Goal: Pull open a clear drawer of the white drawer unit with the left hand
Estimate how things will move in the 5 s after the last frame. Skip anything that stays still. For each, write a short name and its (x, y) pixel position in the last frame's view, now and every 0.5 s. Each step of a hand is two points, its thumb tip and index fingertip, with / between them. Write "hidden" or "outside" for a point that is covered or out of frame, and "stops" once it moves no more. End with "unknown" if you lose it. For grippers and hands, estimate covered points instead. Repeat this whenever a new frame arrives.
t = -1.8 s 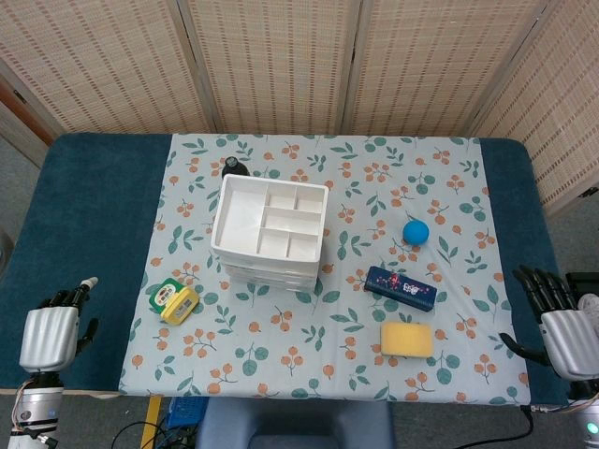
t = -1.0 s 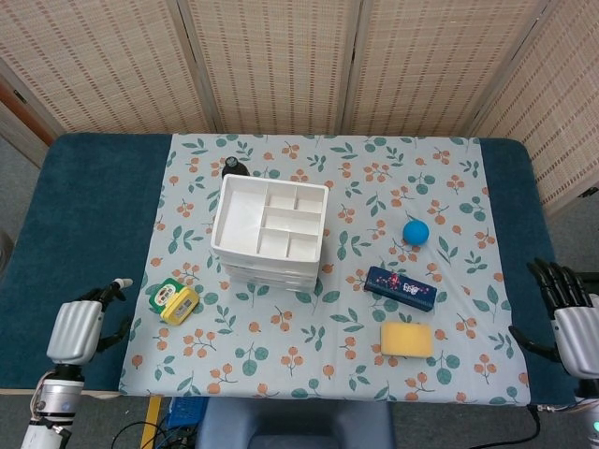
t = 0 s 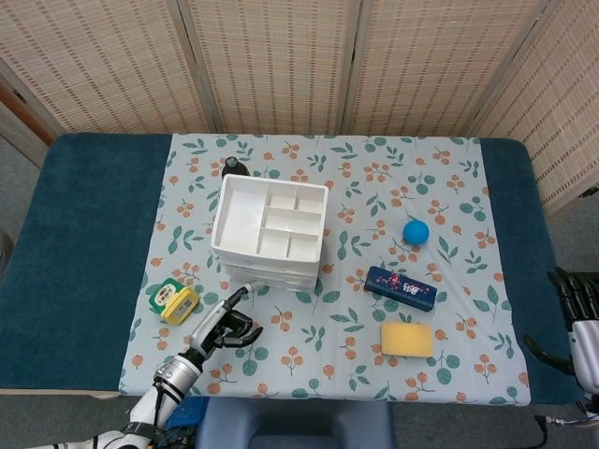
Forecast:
clear plastic drawer: (270, 238) (270, 238) (270, 238) (271, 236) (273, 235) (273, 235) (274, 239) (274, 246) stops
left hand: (261, 328)/(261, 285) (273, 311)/(270, 272) (276, 302)/(272, 268) (278, 296)/(275, 266) (281, 292)/(278, 266) (281, 290)/(279, 267) (280, 293)/(279, 272) (279, 302)/(277, 279) (274, 315)/(268, 282) (255, 328)/(255, 294) (239, 321)/(247, 284)

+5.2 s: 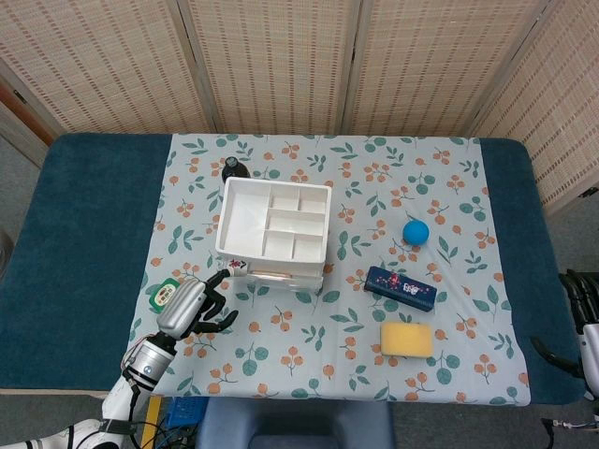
clear plastic drawer: (273, 250) (273, 250) (273, 254) (271, 266) (269, 281) (268, 287) stops
white mahjong tile: (238, 266) (238, 266) (237, 269) (235, 281) (232, 295) (230, 300) (230, 300) (230, 300) hidden hidden hidden
short wooden pencil: (271, 274) (271, 274) (271, 279) (270, 292) (268, 306) stops
left hand: (236, 312)/(244, 271) (235, 306)/(243, 267) (234, 311)/(244, 272) (232, 321)/(242, 285) (228, 332)/(239, 300) (222, 336)/(234, 303) (212, 323)/(227, 291) (229, 292)/(251, 271) (252, 291)/(270, 280) (257, 291)/(278, 282) (259, 290)/(282, 282)
right hand: (533, 338)/(561, 275) (534, 338)/(562, 276) (535, 339)/(564, 276) (535, 340)/(564, 277) (535, 340)/(564, 278) (535, 340)/(564, 277) (540, 336)/(569, 271) (545, 332)/(575, 266) (546, 334)/(577, 269) stops

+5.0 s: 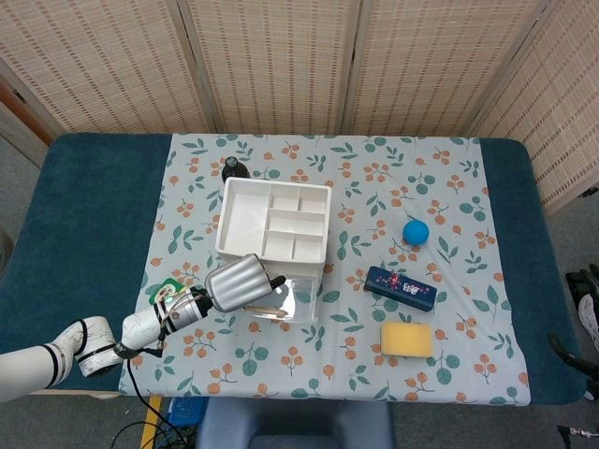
left hand: (259, 290)/(282, 282) (257, 291)/(278, 284) (258, 289)/(278, 282) (258, 287)/(275, 281) (253, 285)/(269, 278) (243, 282)/(258, 272) (184, 274)/(197, 261) (153, 292)/(164, 279) (176, 323)/(188, 311) (193, 341)/(206, 329) (191, 337)/(204, 323)
right hand: (549, 336)/(581, 270) (548, 336)/(581, 270) (551, 337)/(584, 272) (551, 337)/(584, 273) (551, 338)/(584, 273) (550, 338)/(583, 273) (542, 334)/(574, 269) (539, 332)/(569, 268) stops

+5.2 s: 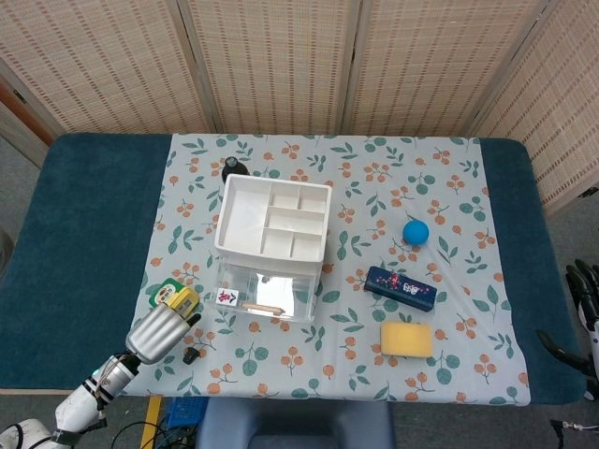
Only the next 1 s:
left hand: (185, 331)/(198, 317) (113, 311)/(120, 283) (97, 306)/(97, 271)
right hand: (538, 331)/(568, 267) (535, 332)/(563, 267) (529, 342)/(551, 279)

